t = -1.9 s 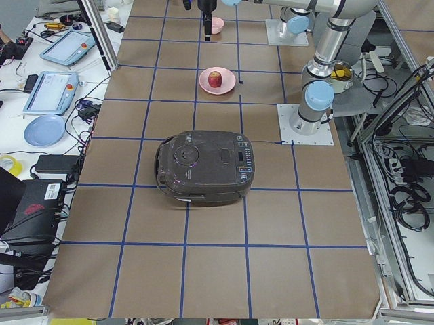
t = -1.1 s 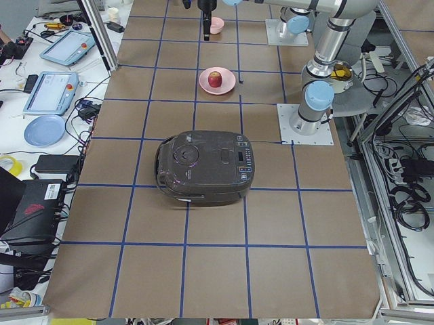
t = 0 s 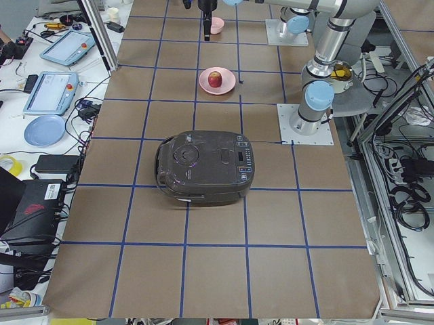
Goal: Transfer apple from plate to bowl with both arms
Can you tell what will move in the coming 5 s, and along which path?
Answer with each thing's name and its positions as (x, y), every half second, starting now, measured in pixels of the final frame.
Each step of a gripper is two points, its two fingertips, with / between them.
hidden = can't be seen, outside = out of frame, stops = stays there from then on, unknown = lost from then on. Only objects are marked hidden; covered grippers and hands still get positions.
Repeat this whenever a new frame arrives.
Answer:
red apple: (215, 79) (215, 79) (215, 79) (215, 79) (215, 79) (215, 79) (215, 79) (209, 70) (202, 59) (198, 50) (199, 43)
robot's left gripper: (207, 42)/(207, 30) (207, 43)/(206, 30) (208, 52)/(206, 39) (211, 67)/(209, 56) (216, 81)/(213, 70) (216, 84)/(215, 73) (213, 87)/(213, 76) (208, 82)/(208, 73) (199, 66)/(199, 58) (197, 56)/(197, 47) (199, 49)/(199, 40)
robot's right gripper: outside outside outside outside outside (207, 3)/outside (212, 16)/(212, 10) (213, 25)/(213, 19) (215, 27)/(215, 24) (216, 23)/(216, 23) (216, 23)/(216, 23)

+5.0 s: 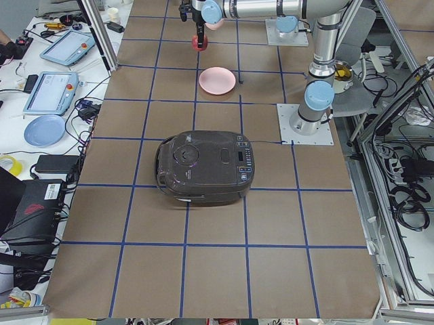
red apple: (199, 43) (200, 43) (201, 43) (202, 42) (203, 42) (205, 42) (207, 43) (210, 44) stops
small pink bowl: (214, 22) (210, 36) (208, 44) (209, 46) stops
robot's left gripper: (199, 49)/(198, 40) (200, 49)/(199, 40) (201, 50)/(200, 41) (202, 50)/(200, 41) (203, 49)/(201, 40) (207, 46)/(202, 37) (210, 45)/(205, 36) (213, 49)/(208, 41) (214, 50)/(207, 40) (211, 42)/(207, 31) (216, 34)/(215, 22)
robot's right gripper: (216, 22)/(216, 22) (212, 36)/(212, 36) (211, 44)/(211, 44) (213, 46)/(213, 46) (209, 42)/(210, 38) (199, 20)/(203, 13) outside outside outside outside outside

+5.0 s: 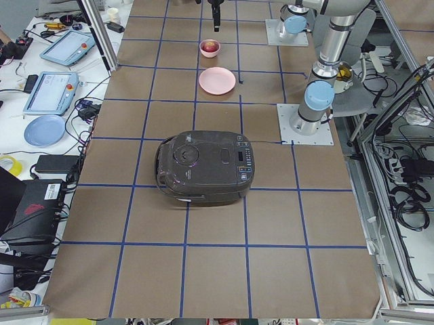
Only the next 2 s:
robot's left gripper: (216, 34)/(215, 22) (206, 42)/(205, 28) (203, 44)/(201, 30) stops

